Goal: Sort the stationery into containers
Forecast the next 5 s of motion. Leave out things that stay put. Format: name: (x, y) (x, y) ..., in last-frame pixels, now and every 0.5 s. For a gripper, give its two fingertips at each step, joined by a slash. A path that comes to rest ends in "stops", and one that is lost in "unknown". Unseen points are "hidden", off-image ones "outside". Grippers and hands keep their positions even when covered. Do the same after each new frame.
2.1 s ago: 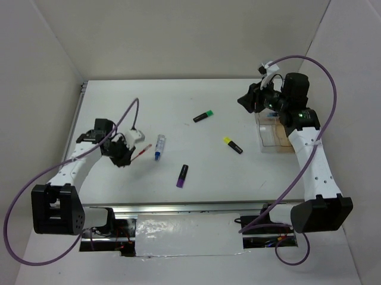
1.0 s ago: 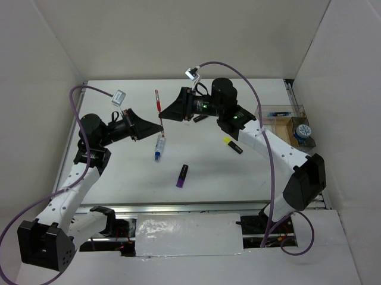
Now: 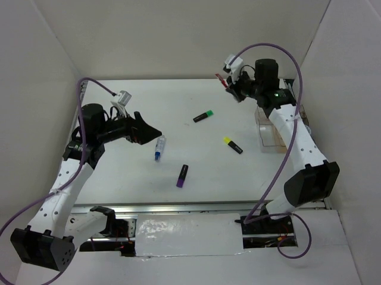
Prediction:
red pen: (228, 88) hidden hidden hidden hidden (277, 119) hidden hidden (277, 119) stops
clear glue bottle with blue cap: (160, 147) (160, 147) (160, 147) (160, 147) (160, 147) (160, 147) (160, 147) (164, 148) (178, 152) (181, 158) (182, 159)
robot's left gripper: (150, 127)/(161, 132) (150, 131)/(162, 136) (150, 133)/(163, 137) (148, 132)/(162, 135) (143, 135)/(159, 136) (148, 146)/(161, 147) (157, 141)/(168, 142) (164, 145)/(170, 144) (184, 147)/(187, 145) (187, 157)/(190, 154) (188, 156)/(190, 153)
robot's right gripper: (227, 89)/(227, 89) (278, 101)/(278, 101) (283, 102)/(283, 102) (281, 109)/(281, 104) (265, 104)/(266, 98) (243, 109)/(251, 93) (238, 126)/(245, 110) (227, 139)/(231, 121) (200, 164)/(195, 150) (183, 168)/(177, 159) (180, 162)/(177, 157)

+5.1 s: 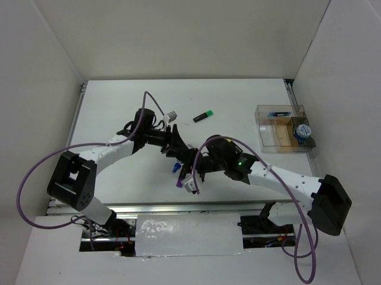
clear glue bottle with blue cap: (182, 159) (216, 142) (272, 119) (282, 123) (288, 127) (283, 133) (285, 134) hidden hidden hidden hidden
robot's left gripper: (187, 157)/(191, 152) (164, 132)/(176, 130) (159, 129)/(174, 130) (157, 127)/(173, 128) (157, 130)/(173, 132) (154, 142)/(170, 147) (167, 165)/(180, 175) (170, 170)/(183, 178) (172, 162)/(186, 169) (176, 168)/(189, 173) (182, 171)/(191, 174)
robot's right gripper: (180, 163)/(177, 157) (207, 139)/(208, 131) (272, 119)/(279, 118) (282, 130)/(288, 129) (285, 122)/(292, 121) (279, 124)/(290, 123) (272, 114)/(283, 112) (256, 128)/(268, 122) (259, 134)/(271, 128) (259, 135)/(271, 129) (255, 137)/(267, 129)

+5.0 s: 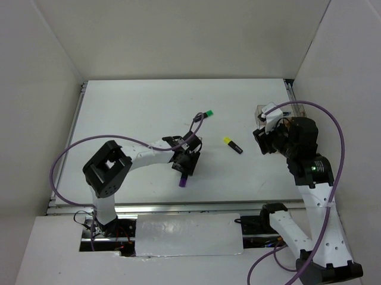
purple-capped highlighter: (185, 176) (190, 172) (194, 171) (197, 174) hidden (202, 168) (245, 140) (263, 132) (267, 133) stops
robot's left gripper: (183, 171)/(191, 174) (188, 170)/(194, 171) (198, 168)/(202, 169) (200, 171)/(204, 171) (200, 169)/(205, 169) (194, 164)/(207, 163) (164, 120)/(181, 120) (174, 120)/(190, 127) (171, 124)/(187, 130) (163, 124)/(179, 129) (163, 127)/(179, 133)
robot's right gripper: (255, 137)/(267, 129) (246, 152)/(254, 140) (214, 179)/(209, 166) (199, 182)/(193, 173) (199, 177)/(196, 173) (197, 173)/(195, 170) (233, 135)/(235, 132) (262, 126)/(265, 126) (264, 128)/(270, 127) (231, 122)/(239, 118) (225, 139)/(231, 136)

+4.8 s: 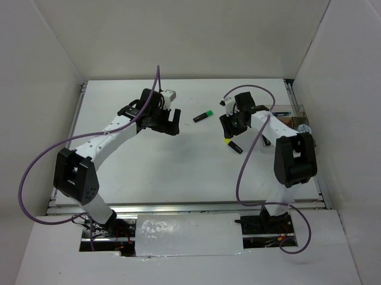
yellow-capped highlighter: (233, 145) (233, 146) (233, 146) (237, 146) (271, 123) (273, 127) (269, 134) (268, 137) stops
green-capped highlighter: (203, 116) (203, 116) (203, 116) (203, 116) (203, 116) (203, 116) (203, 116) (203, 117) (202, 118) (209, 113) (216, 115)
robot's left gripper: (162, 127)/(179, 132) (163, 130)/(180, 135) (164, 130)/(180, 136) (164, 131)/(180, 137) (175, 124)/(191, 130) (179, 121)/(194, 126) (189, 112)/(202, 119) (193, 112)/(203, 119) (198, 118)/(202, 122) (202, 118)/(207, 120) (213, 117)/(218, 119)
robot's right gripper: (225, 137)/(232, 134) (225, 143)/(232, 140) (226, 145)/(231, 142) (229, 143)/(233, 140) (272, 109)/(277, 109) (269, 122)/(273, 121) (263, 125)/(274, 124) (260, 112)/(271, 111) (257, 114)/(268, 114) (241, 124)/(251, 128) (218, 111)/(228, 115)

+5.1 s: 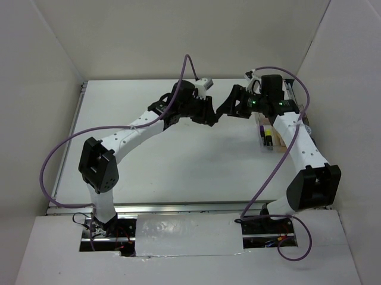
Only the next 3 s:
green-capped highlighter: (217, 116) (217, 115) (218, 113) (245, 110) (265, 124) (271, 132) (273, 137)
robot's left gripper: (213, 118)/(218, 120) (214, 117)/(219, 118) (215, 117)/(220, 117) (199, 118)/(213, 119) (173, 124)/(189, 127) (156, 126)/(173, 128) (127, 124)/(144, 123)
robot's right gripper: (217, 110)/(227, 113) (215, 110)/(224, 113) (215, 112)/(219, 114) (239, 109)/(241, 110) (268, 125)/(271, 124) (267, 133)/(274, 132) (261, 118)/(281, 116)

